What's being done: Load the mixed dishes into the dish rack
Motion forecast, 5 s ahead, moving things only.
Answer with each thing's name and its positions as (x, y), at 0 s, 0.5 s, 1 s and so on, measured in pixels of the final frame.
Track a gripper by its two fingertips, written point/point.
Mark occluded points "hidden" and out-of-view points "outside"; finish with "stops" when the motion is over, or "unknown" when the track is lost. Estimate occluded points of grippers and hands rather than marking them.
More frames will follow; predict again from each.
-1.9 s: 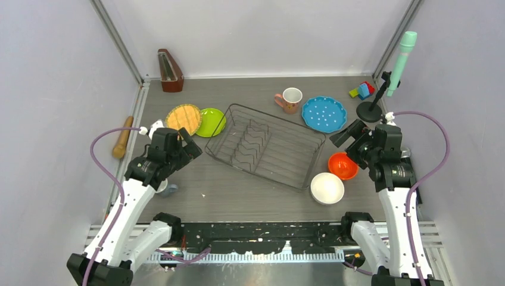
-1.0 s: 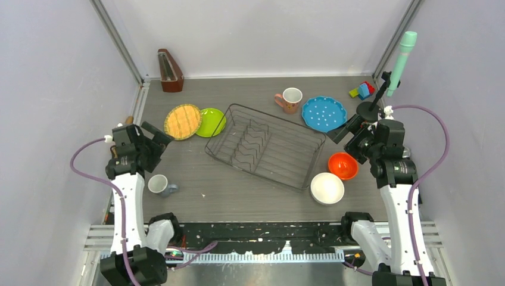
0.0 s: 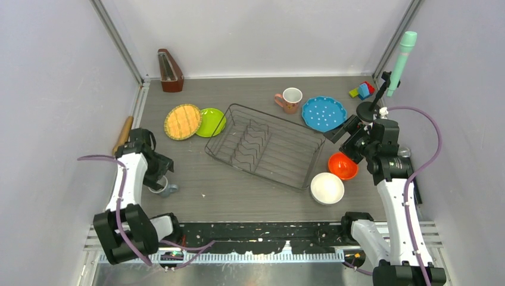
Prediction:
grey-blue mug: (161, 186) (163, 186) (174, 145) (212, 119) (239, 103) (229, 108) (182, 132) (166, 180) (157, 181) stops
robot's left gripper: (162, 186)/(171, 171) (166, 179)/(168, 177) (175, 138)/(176, 136) (225, 106)/(225, 105) (236, 104)/(236, 104) (239, 106)/(240, 106) (181, 134)/(182, 133) (169, 175)/(170, 174) (161, 178)/(172, 170) (152, 169)/(172, 153) (190, 140)/(210, 131)
robot's right gripper: (326, 134)/(340, 148) (325, 134)/(339, 148) (316, 127)/(327, 141) (265, 128)/(274, 134) (254, 123)/(260, 126) (252, 117)/(260, 121) (282, 117)/(300, 121) (285, 120)/(304, 124) (289, 119)/(310, 123) (309, 113)/(330, 121) (342, 118)/(353, 132)

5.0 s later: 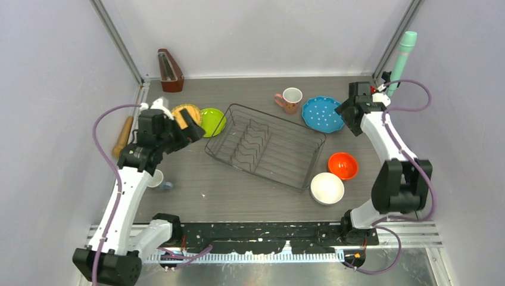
blue polka-dot plate: (324, 114) (324, 114) (328, 112) (334, 110) (340, 106) (311, 107) (279, 112) (273, 114) (265, 123) (261, 126) (263, 123)
robot's left gripper: (183, 141)/(203, 130) (204, 139)/(223, 137) (213, 136)/(230, 136) (245, 127)/(262, 133) (261, 109)/(278, 110) (267, 109)/(284, 105) (256, 110)/(270, 104) (256, 109)/(257, 108) (247, 114)/(248, 114) (244, 113)/(246, 113) (238, 110)/(245, 110)
robot's right gripper: (342, 115)/(354, 130) (338, 123)/(346, 134) (339, 123)/(339, 123) (348, 126)/(349, 127) (361, 118)/(362, 119) (328, 111)/(329, 112) (305, 119)/(305, 119) (288, 111)/(305, 116) (285, 93)/(302, 97) (270, 108)/(279, 111) (271, 111)/(274, 111)

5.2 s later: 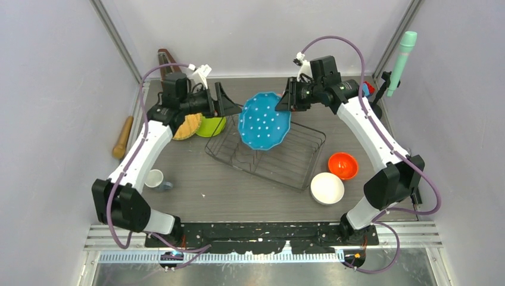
blue polka-dot plate: (264, 121) (264, 108) (260, 107) (257, 112) (260, 125) stops
robot's left gripper: (229, 111)/(241, 109) (200, 119)/(221, 117) (197, 127)/(218, 125) (196, 127)/(217, 126) (195, 128)/(216, 127) (191, 130)/(213, 126) (179, 134)/(198, 121) (181, 148)/(191, 128) (196, 147)/(194, 126) (193, 139)/(190, 126) (177, 131)/(177, 130)
robot's right gripper: (277, 108)/(281, 109) (274, 96)/(279, 94) (265, 95)/(268, 91) (262, 100)/(265, 95) (265, 116)/(268, 112) (262, 111)/(275, 101) (261, 96)/(280, 86) (276, 97)/(297, 92) (284, 102)/(305, 99) stops

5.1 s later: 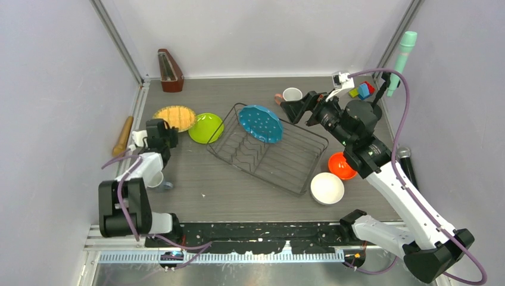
woven yellow plate: (174, 119) (197, 88) (239, 86) (245, 90) (249, 92) (261, 104) (256, 114) (254, 118) (257, 128) stops
robot's left gripper: (176, 130)/(175, 129) (189, 100)/(189, 99) (222, 100)/(222, 100) (228, 103)/(228, 103) (229, 104)/(230, 102) (216, 114)/(227, 107) (207, 122)/(221, 117) (205, 124)/(219, 120) (197, 126)/(212, 119) (186, 132)/(201, 118) (184, 141)/(195, 126)
robot's right gripper: (282, 103)/(302, 99) (268, 96)/(283, 97) (260, 88)/(273, 90) (265, 81)/(274, 83) (268, 82)/(270, 82) (275, 90)/(277, 90) (261, 102)/(262, 100) (256, 108)/(257, 106) (257, 121)/(258, 119) (255, 121)/(272, 106) (265, 114)/(285, 103)

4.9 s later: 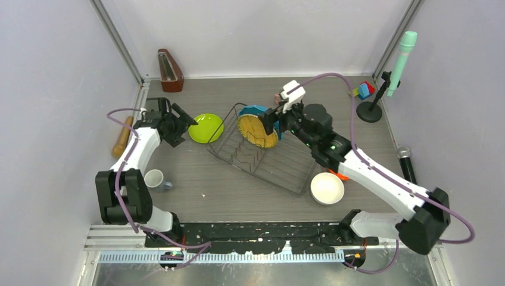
lime green plate: (206, 128) (206, 128) (206, 128) (206, 125) (203, 105) (220, 94) (235, 97) (238, 100) (249, 107) (254, 117) (252, 125)
robot's left gripper: (184, 139)/(196, 123) (189, 146)/(199, 132) (194, 143)/(200, 133) (194, 134)/(195, 134) (178, 115)/(179, 114) (201, 101)/(202, 100) (217, 105)/(217, 105) (217, 106)/(218, 105) (202, 123)/(218, 114) (190, 132)/(209, 124) (189, 132)/(208, 125)
robot's right gripper: (259, 115)/(279, 103) (276, 123)/(295, 116) (279, 125)/(298, 118) (279, 125)/(298, 119) (266, 119)/(285, 115) (252, 110)/(264, 110) (253, 98)/(259, 100) (259, 99)/(259, 99) (270, 102)/(271, 102) (270, 112)/(270, 111) (258, 118)/(258, 118)

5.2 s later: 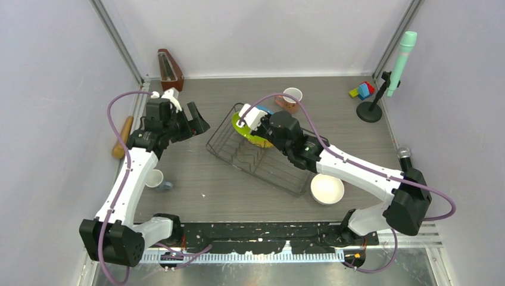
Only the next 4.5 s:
blue polka-dot plate: (261, 124) (261, 124) (261, 124) (261, 124) (261, 124) (253, 116) (241, 113) (228, 109) stops
woven yellow plate: (258, 131) (258, 131) (258, 131) (258, 131) (258, 131) (250, 124) (239, 120) (228, 116) stops
lime green plate: (251, 128) (252, 133) (254, 134) (254, 138) (254, 139) (249, 133) (238, 129) (228, 126) stops
black wire dish rack: (267, 148) (267, 148) (267, 148) (267, 148) (267, 147) (262, 138) (253, 133) (243, 128) stops
pink mug: (290, 100) (290, 100) (290, 100) (290, 100) (290, 100) (290, 100) (290, 100) (290, 100) (294, 102) (304, 107)
robot's left gripper: (190, 132)/(209, 125) (190, 133)/(209, 126) (191, 134)/(210, 127) (195, 137)/(213, 131) (208, 144)/(214, 142) (198, 140)/(199, 139) (192, 140)/(193, 140) (186, 142)/(187, 142) (181, 144)/(188, 143) (182, 136)/(195, 131)
robot's right gripper: (259, 115)/(259, 115) (259, 119)/(259, 119) (260, 128)/(260, 128) (253, 131)/(270, 115) (292, 109)/(316, 104) (308, 93)/(326, 99) (301, 86)/(317, 93) (297, 98)/(308, 104) (303, 101)/(304, 102) (317, 105)/(318, 106)

